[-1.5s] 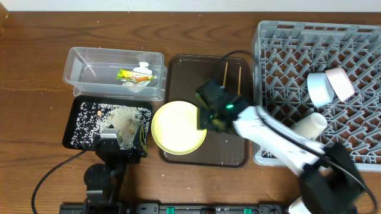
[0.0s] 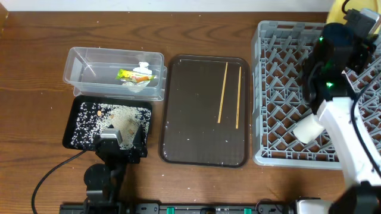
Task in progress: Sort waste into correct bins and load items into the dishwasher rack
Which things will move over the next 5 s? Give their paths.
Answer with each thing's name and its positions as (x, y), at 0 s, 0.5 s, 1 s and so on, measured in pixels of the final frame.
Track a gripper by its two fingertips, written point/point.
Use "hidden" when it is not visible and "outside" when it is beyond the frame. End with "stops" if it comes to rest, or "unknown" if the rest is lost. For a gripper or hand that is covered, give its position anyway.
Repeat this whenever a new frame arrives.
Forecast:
yellow plate: (352, 12) (332, 22) (323, 46) stops
wooden chopstick: (223, 92) (223, 92) (223, 92) (223, 92) (223, 93) (232, 89) (269, 76) (267, 95) stops
wooden chopstick: (239, 97) (239, 97) (239, 97) (239, 97) (239, 97) (239, 97) (239, 97) (240, 96) (245, 87) (250, 77) (256, 73)
robot's right gripper: (377, 36)/(377, 36) (344, 35)/(350, 37) (282, 29)/(306, 27) (221, 96)/(236, 95) (222, 108)/(225, 108) (229, 96)/(229, 96) (268, 97)/(269, 97) (233, 107)/(247, 103) (232, 110)/(243, 109) (231, 112)/(231, 112) (267, 89)/(267, 89)

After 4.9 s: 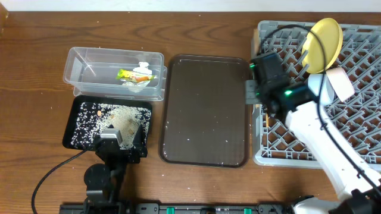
wooden chopstick: (254, 70) (264, 85) (268, 90) stops
robot's right gripper: (260, 87)/(260, 87) (254, 98)/(271, 96) (229, 132)/(260, 112) (264, 133)/(301, 115) (278, 129)/(314, 123) (267, 129)/(299, 124) (267, 125)/(299, 120) stops

